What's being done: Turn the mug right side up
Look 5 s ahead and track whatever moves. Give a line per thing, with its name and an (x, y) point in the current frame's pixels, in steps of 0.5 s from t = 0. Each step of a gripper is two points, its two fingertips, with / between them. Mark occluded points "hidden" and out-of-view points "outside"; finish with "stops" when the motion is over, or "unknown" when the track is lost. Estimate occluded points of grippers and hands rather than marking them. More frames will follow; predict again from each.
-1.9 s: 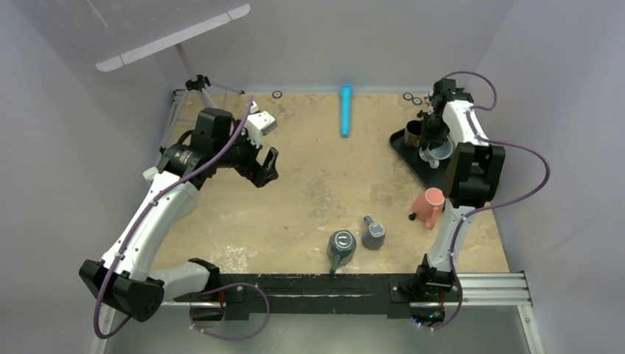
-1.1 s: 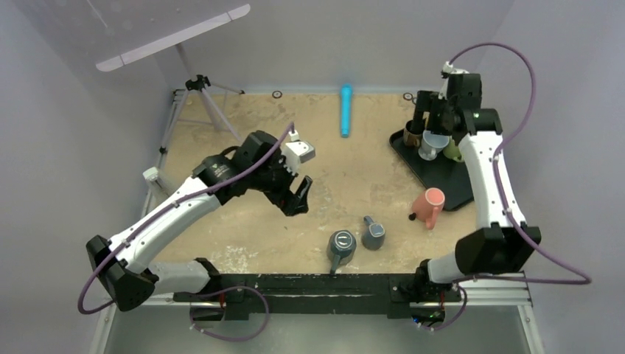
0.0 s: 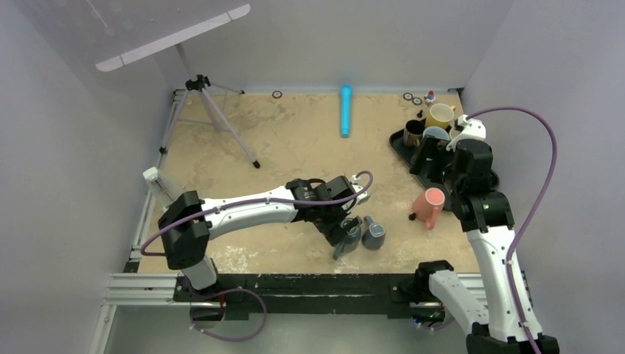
large dark grey mug: (348, 239) (350, 233) (352, 228) (354, 224) (350, 192) (340, 120) (359, 120) (376, 119) (391, 130) (459, 136) (487, 171)
robot's left gripper: (320, 216)/(338, 239) (326, 203)/(340, 226) (321, 224)/(335, 246) (327, 223)/(338, 238) (332, 224)/(334, 227) (330, 145)/(333, 147) (348, 148)/(349, 149) (364, 149)/(366, 150) (351, 155)/(363, 165) (304, 154)/(323, 172) (292, 166)/(309, 188)
robot's right gripper: (414, 157)/(446, 164) (411, 158)/(443, 164) (411, 160)/(443, 165) (411, 160)/(443, 165) (404, 161)/(435, 164) (383, 140)/(401, 145) (384, 129)/(387, 131) (381, 126)/(377, 127) (379, 123)/(379, 124) (458, 124)/(461, 125) (479, 158)/(482, 159)

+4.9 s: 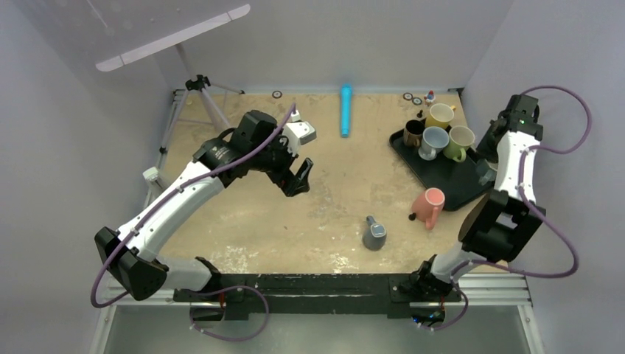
small blue-grey mug: (373, 234) (373, 234) (373, 234) (373, 234) (373, 234) (373, 234) (373, 234) (369, 231) (342, 196) (329, 159) (329, 155)
robot's left gripper: (292, 166)/(309, 188) (292, 168)/(308, 191) (294, 170)/(309, 192) (312, 180)/(323, 202) (289, 174)/(303, 198) (265, 166)/(283, 187) (266, 166)/(284, 187) (267, 166)/(285, 187) (279, 174)/(294, 193) (293, 150)/(295, 178) (311, 141)/(315, 162)
robot's right gripper: (480, 157)/(483, 159) (472, 163)/(474, 164) (470, 161)/(477, 164) (477, 139)/(500, 149) (371, 157)/(396, 154) (348, 221)/(368, 210) (361, 232)/(377, 223) (367, 227)/(368, 226) (336, 184)/(338, 183) (328, 140)/(330, 139) (329, 135)/(331, 133)

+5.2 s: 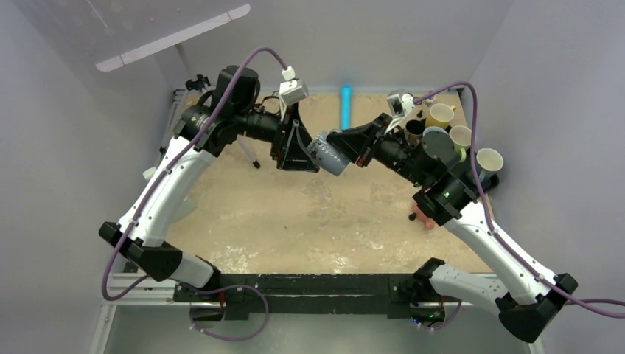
small blue-grey mug: (329, 154) (327, 163) (301, 168) (272, 184) (272, 183) (273, 183) (338, 164) (441, 132) (457, 153) (448, 166) (448, 169)
robot's left gripper: (318, 150)/(319, 167) (322, 169)/(322, 171) (288, 185)/(288, 188) (266, 190)/(263, 192) (265, 184)/(262, 185) (265, 185)/(261, 187) (277, 158)/(263, 186) (267, 154)/(274, 189) (267, 179)/(281, 208) stops
robot's right gripper: (329, 135)/(331, 133) (324, 143)/(325, 141) (337, 140)/(355, 137) (287, 153)/(310, 147) (264, 178)/(284, 168) (277, 176)/(280, 174) (328, 157)/(331, 156) (451, 135)/(454, 136) (466, 158)/(469, 160) (455, 171)/(458, 172) (448, 171)/(458, 177)

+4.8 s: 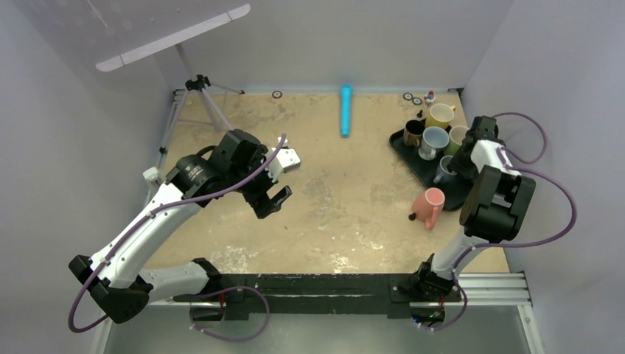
pink mug: (428, 206) (428, 206) (425, 206) (411, 204) (396, 203) (381, 203) (370, 197) (366, 186) (364, 182) stops
robot's left gripper: (265, 180)/(280, 208) (264, 179)/(279, 207) (257, 182)/(272, 212) (257, 182)/(271, 212) (257, 179)/(271, 210) (256, 179)/(270, 209) (256, 179)/(270, 209) (257, 177)/(272, 207) (258, 179)/(274, 207) (257, 184)/(275, 208) (252, 195)/(272, 217)
robot's right gripper: (451, 173)/(457, 176) (450, 154)/(467, 165) (431, 177)/(449, 191) (386, 178)/(405, 189) (377, 168)/(399, 169) (381, 207)/(398, 186) (376, 202)/(389, 186) (356, 171)/(374, 160) (361, 180)/(383, 181) (356, 192)/(370, 194) (360, 195)/(364, 195)

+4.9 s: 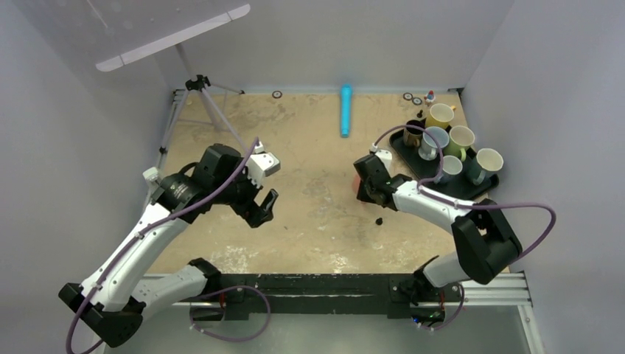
pink mug: (366, 183) (339, 157) (323, 143) (314, 139) (295, 154) (279, 179) (269, 192) (266, 194) (287, 180) (356, 174) (434, 173)
robot's left gripper: (253, 194)/(272, 216) (271, 184)/(289, 202) (291, 161)/(304, 165) (303, 147)/(307, 148) (295, 159)/(296, 160) (268, 205)/(267, 207) (253, 201)/(251, 202) (252, 197)/(251, 198) (272, 174)/(256, 192) (276, 162)/(267, 193) (266, 167)/(273, 201)
robot's right gripper: (361, 193)/(365, 194) (335, 170)/(337, 170) (320, 162)/(322, 161) (311, 165)/(311, 164) (304, 173)/(313, 166) (311, 141)/(334, 132) (263, 179)/(287, 166) (265, 182)/(279, 173) (291, 175)/(292, 174) (372, 161)/(373, 161) (444, 180)/(446, 181)

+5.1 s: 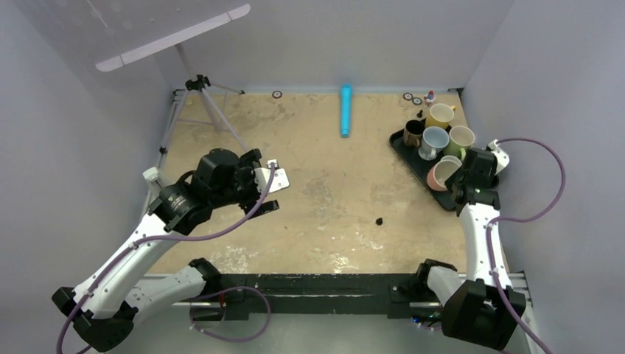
small blue-grey mug: (448, 169) (451, 164) (455, 167) (454, 169) (450, 166) (447, 161) (446, 159) stops
pink mug: (444, 175) (462, 175) (463, 185) (469, 169) (466, 161) (463, 152) (456, 146) (454, 141) (458, 137) (454, 155) (447, 179)
robot's left gripper: (260, 168)/(272, 200) (252, 169)/(267, 200) (252, 169)/(266, 200) (253, 169)/(267, 200) (253, 169)/(267, 200) (253, 169)/(267, 200) (253, 169)/(267, 200) (253, 169)/(267, 200) (253, 169)/(267, 200) (251, 170)/(265, 202) (245, 177)/(262, 207)
robot's right gripper: (455, 182)/(456, 183) (474, 184)/(475, 186) (474, 193)/(475, 194) (484, 175)/(486, 176) (479, 171)/(481, 172) (475, 158)/(476, 159) (464, 148)/(465, 149) (470, 145)/(472, 145) (472, 141)/(473, 142) (468, 166)/(469, 167) (458, 186)/(460, 187)

